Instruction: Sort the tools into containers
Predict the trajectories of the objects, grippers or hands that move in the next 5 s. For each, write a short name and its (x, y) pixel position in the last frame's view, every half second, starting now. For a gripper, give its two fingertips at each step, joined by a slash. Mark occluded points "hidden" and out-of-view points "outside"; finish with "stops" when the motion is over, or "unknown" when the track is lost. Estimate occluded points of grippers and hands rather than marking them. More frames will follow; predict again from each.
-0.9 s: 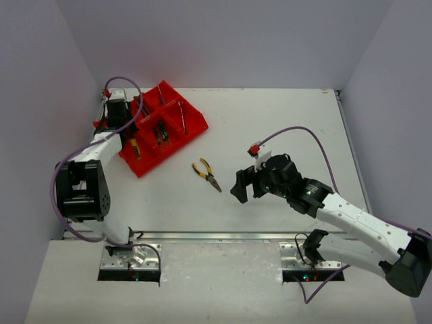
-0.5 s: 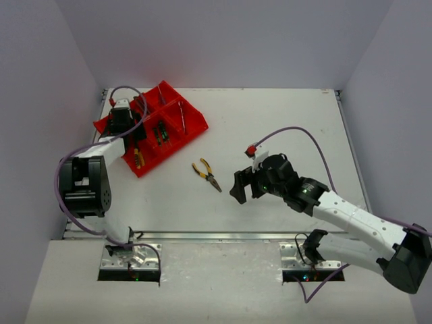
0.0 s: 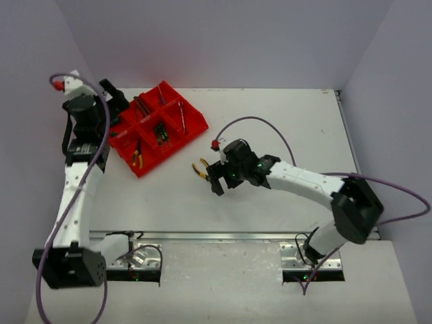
yellow-handled long-nose pliers: (207, 174) (207, 174) (207, 175) (208, 176) (208, 174) (206, 175) (201, 174) (167, 144) (138, 139) (135, 140) (139, 143)
robot's left gripper: (94, 106)/(119, 95) (103, 151)/(127, 142) (110, 152)/(134, 144) (113, 151)/(137, 144) (162, 167)/(176, 163) (193, 164)/(202, 165) (203, 164)/(203, 164) (169, 129)/(170, 128) (132, 121)/(134, 121) (132, 123)/(134, 123) (120, 128)/(136, 125)
robot's right gripper: (212, 189)/(230, 178) (204, 180)/(215, 172) (196, 166)/(207, 159) (207, 163)/(207, 163) (213, 165)/(213, 165) (206, 163)/(206, 163) (204, 161)/(204, 161) (226, 157)/(246, 154) (235, 171)/(254, 166) stops

